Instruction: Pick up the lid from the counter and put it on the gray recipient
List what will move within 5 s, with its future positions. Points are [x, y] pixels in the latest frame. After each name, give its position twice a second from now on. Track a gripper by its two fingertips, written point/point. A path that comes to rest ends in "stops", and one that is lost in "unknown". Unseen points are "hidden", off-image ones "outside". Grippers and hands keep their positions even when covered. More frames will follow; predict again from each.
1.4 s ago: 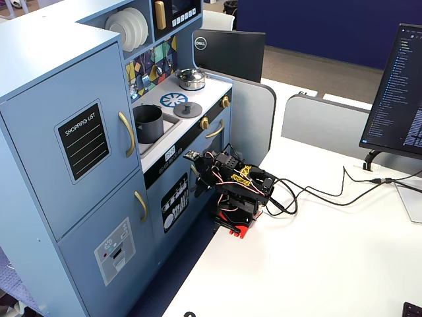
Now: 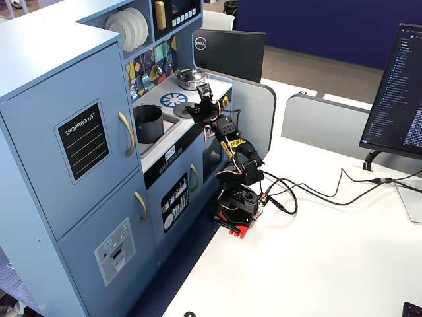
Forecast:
gray round lid: [188, 110] [188, 110] [188, 110] [188, 109] [188, 109] [187, 108] [174, 106] [162, 103] [149, 100] [148, 107] [147, 112]
black robot gripper: [189, 110]/[186, 107] [188, 108]/[183, 109] [187, 107]/[180, 111] [186, 106]/[179, 111] [186, 105]/[181, 108] [186, 104]/[183, 106] [173, 101]/[170, 103] [160, 98]/[157, 101] [146, 94]/[144, 98] [145, 102]/[143, 106] [144, 107]/[141, 111]

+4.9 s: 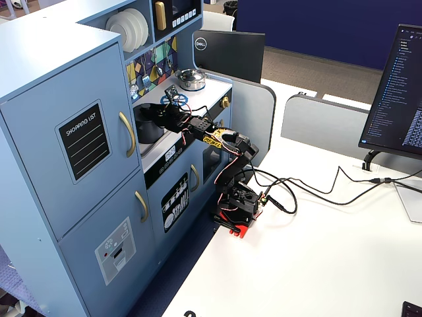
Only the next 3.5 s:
black robot gripper: [144, 108]/[142, 112] [144, 108]/[141, 112] [144, 106]/[141, 114] [143, 106]/[139, 116] [157, 115]/[151, 125] [183, 141]/[175, 145] [190, 171]/[184, 171] [196, 196]/[191, 191]

